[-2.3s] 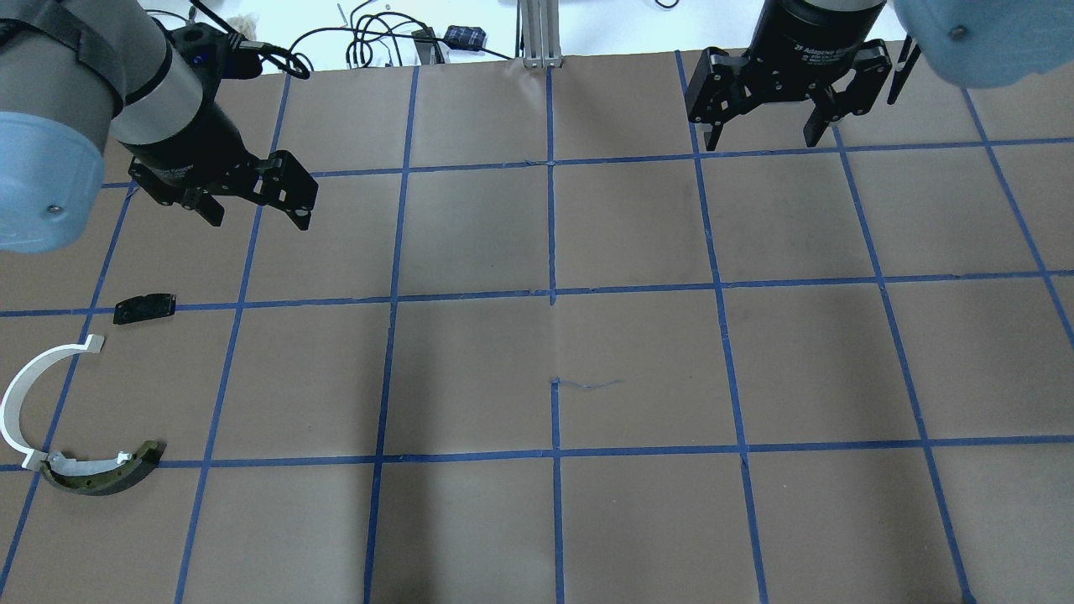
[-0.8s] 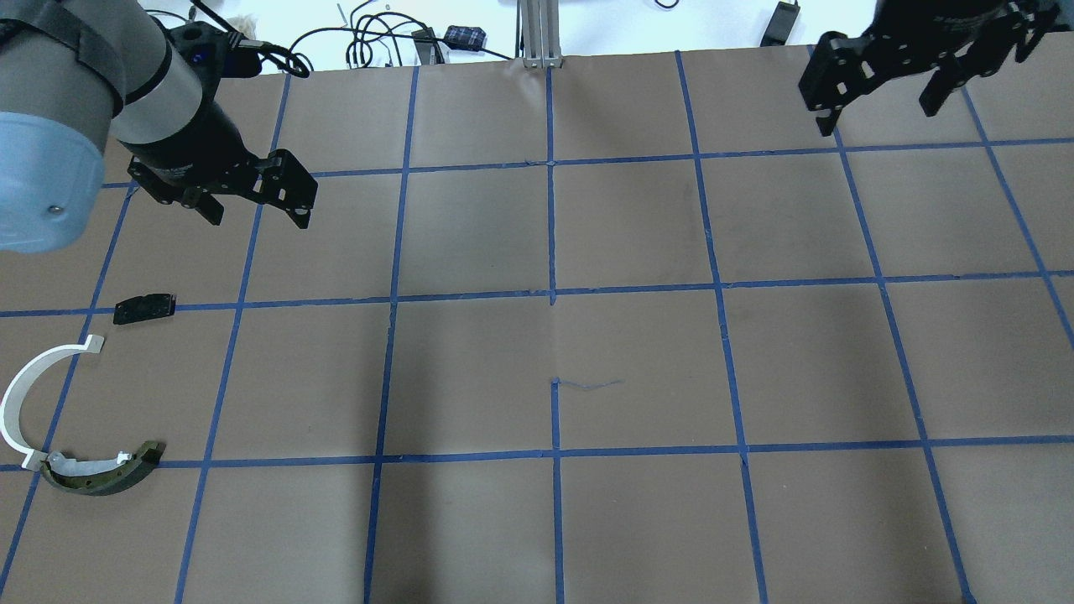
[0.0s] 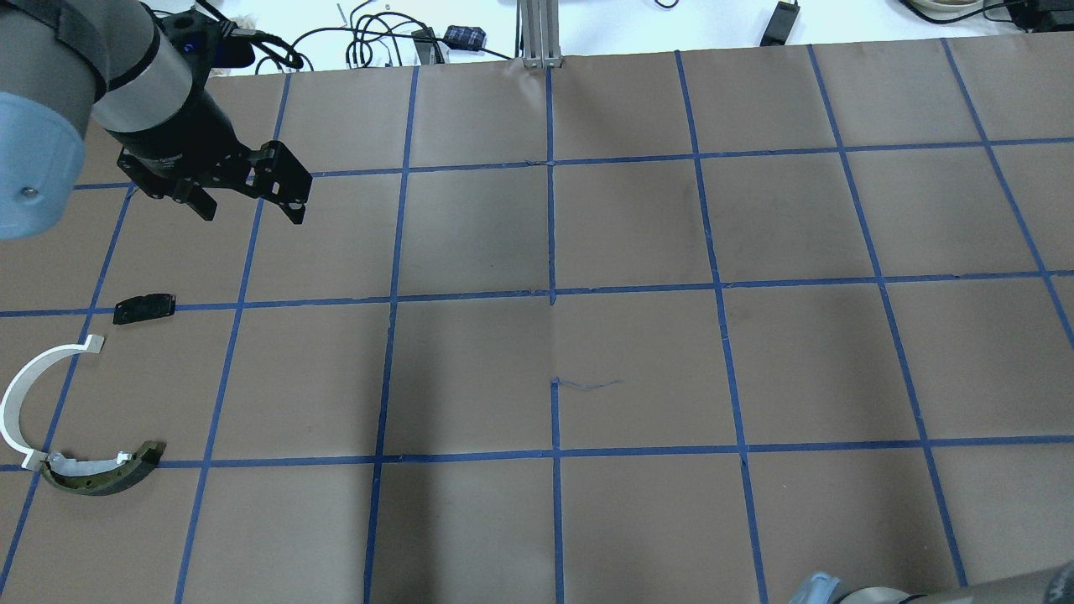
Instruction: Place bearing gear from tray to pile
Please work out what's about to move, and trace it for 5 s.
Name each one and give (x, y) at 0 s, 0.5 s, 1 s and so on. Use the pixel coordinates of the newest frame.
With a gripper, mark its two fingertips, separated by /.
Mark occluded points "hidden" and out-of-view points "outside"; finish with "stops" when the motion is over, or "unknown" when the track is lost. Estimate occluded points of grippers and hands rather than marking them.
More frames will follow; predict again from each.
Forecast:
small black bearing gear: hidden hidden hidden hidden hidden hidden hidden hidden hidden (899, 158) (718, 216)
robot's right gripper: outside outside outside outside outside outside outside outside outside (908, 155)/(926, 147) (660, 215)/(680, 214)

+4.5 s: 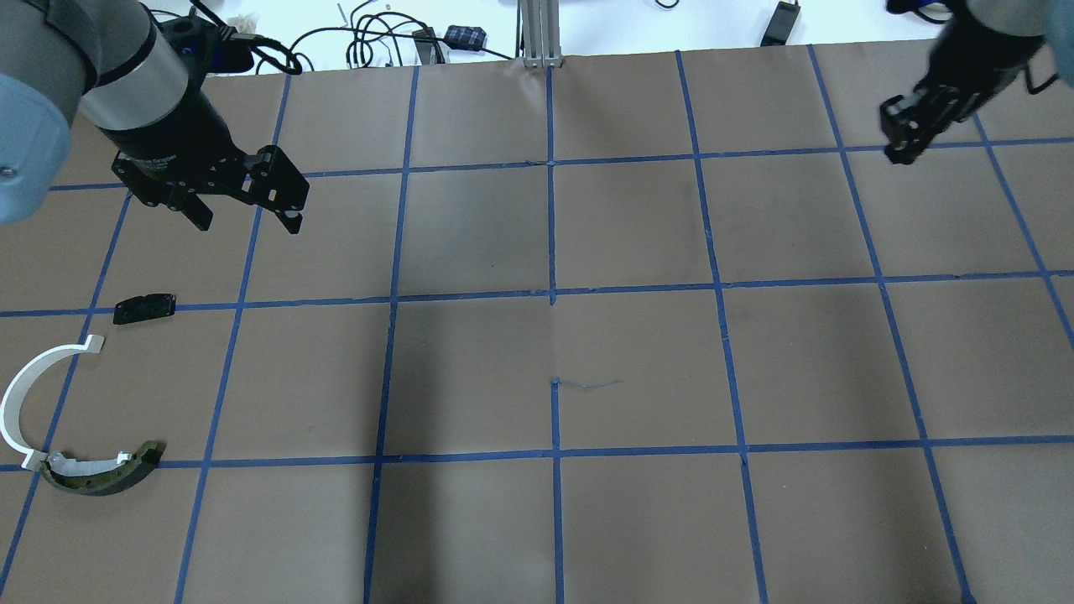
small black bearing gear: (899, 158) (712, 218) (581, 266) (547, 292) (526, 308) stops
robot's left gripper: (212, 226)/(294, 229) (209, 225)/(292, 228) (203, 228)/(286, 228) (204, 242)/(283, 240) (228, 249)/(302, 246) (321, 236)/(388, 237) (429, 254)/(489, 264) (475, 281)/(530, 293) (483, 300)/(537, 310) (489, 310)/(539, 319) (504, 314)/(527, 319)
robot's right gripper: (898, 155)/(916, 148) (654, 218)/(674, 216) (570, 271)/(588, 270) (556, 277)/(591, 273) (605, 216)/(678, 211) (849, 137)/(929, 117) outside outside outside outside outside

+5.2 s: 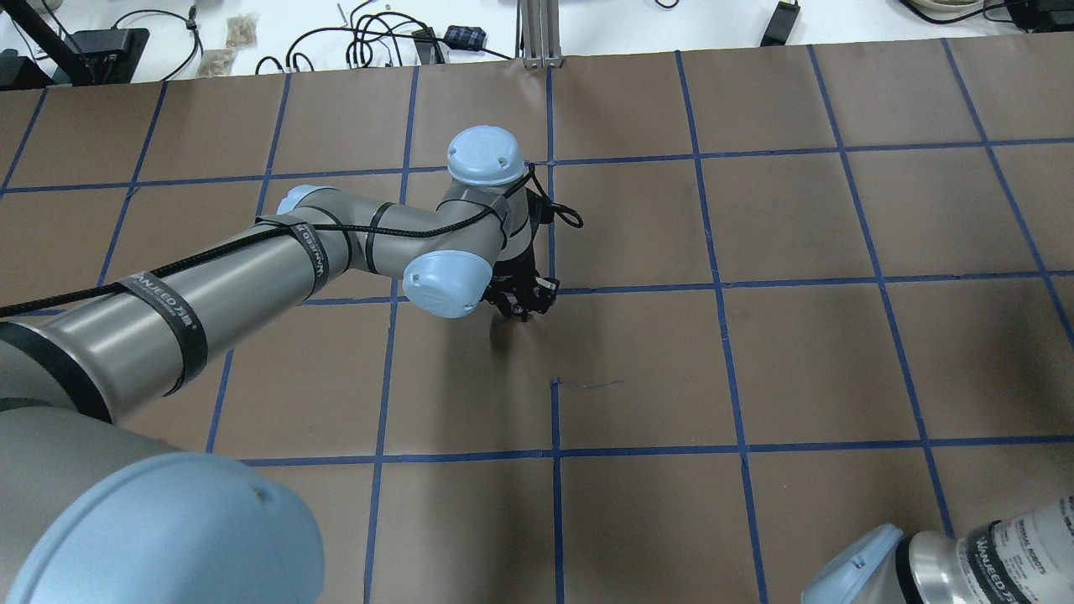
small black bearing gear: (522, 314) (489, 284) (408, 258) (229, 312) (82, 359) (88, 369) (94, 379) (103, 381) stops
small black bearing gear: hidden hidden hidden hidden hidden hidden (800, 206) (626, 267) (573, 303) (557, 310) (552, 312)
robot's left gripper: (508, 311)/(524, 315) (482, 283)/(497, 286) (308, 244)/(324, 245) (154, 301)/(170, 301) (65, 372)/(82, 370) (64, 391)/(80, 389) (88, 387)/(103, 384) (75, 386)/(117, 377) (73, 301)/(135, 299) (171, 234)/(234, 236) (283, 220)/(343, 220)
robot's right gripper: outside outside outside outside outside (1006, 202)/(1016, 187) (790, 211)/(807, 200) (605, 273)/(623, 266) (567, 316)/(583, 308) (551, 300)/(586, 282) (627, 224)/(695, 202)

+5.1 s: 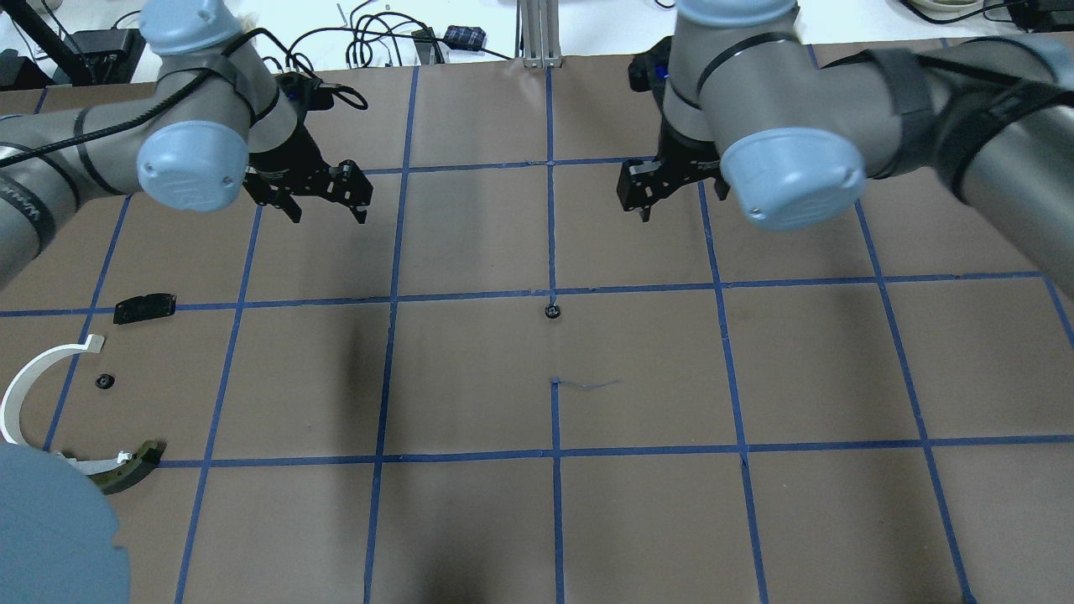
small black bearing gear: (552, 312) (552, 312) (552, 312) (552, 312) (552, 312) (552, 312) (517, 298) (451, 272) (385, 245) (219, 250) (123, 308)
robot's left gripper: (299, 220)/(358, 220) (439, 238)/(497, 245) (507, 270)/(562, 282) (519, 292)/(574, 306) (523, 301)/(571, 314) (528, 302)/(568, 313) (534, 305)/(562, 312) (538, 295)/(552, 298) (416, 247)/(430, 250) (215, 249)/(230, 250) (113, 317)/(128, 315)
robot's right gripper: (648, 216)/(718, 196) (790, 167)/(881, 157) (773, 145)/(870, 143) (713, 132)/(804, 128) (709, 131)/(800, 127) (700, 130)/(791, 128) stops

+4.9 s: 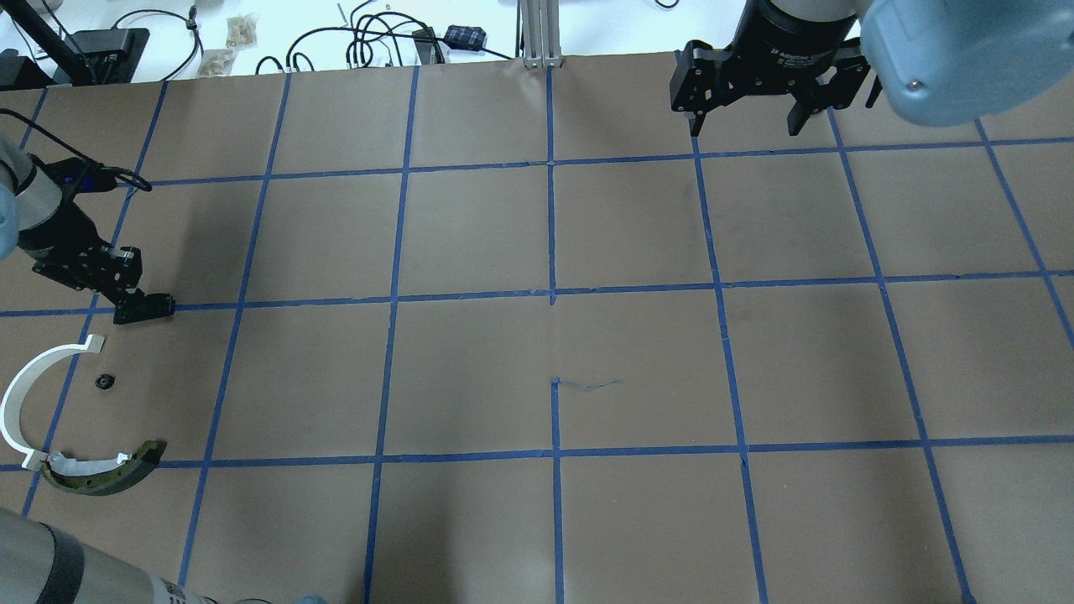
small black bearing gear: (126, 299) (104, 360) (107, 370) (113, 375) stops
robot's left gripper: (122, 305)/(137, 304) (101, 367)/(115, 365) (106, 375)/(119, 373) (106, 377)/(120, 374) (93, 377)/(126, 370) (51, 319)/(112, 309) (66, 224)/(137, 221) (162, 189)/(238, 178) (233, 190)/(311, 184) (253, 200)/(332, 197) (249, 208)/(329, 204)

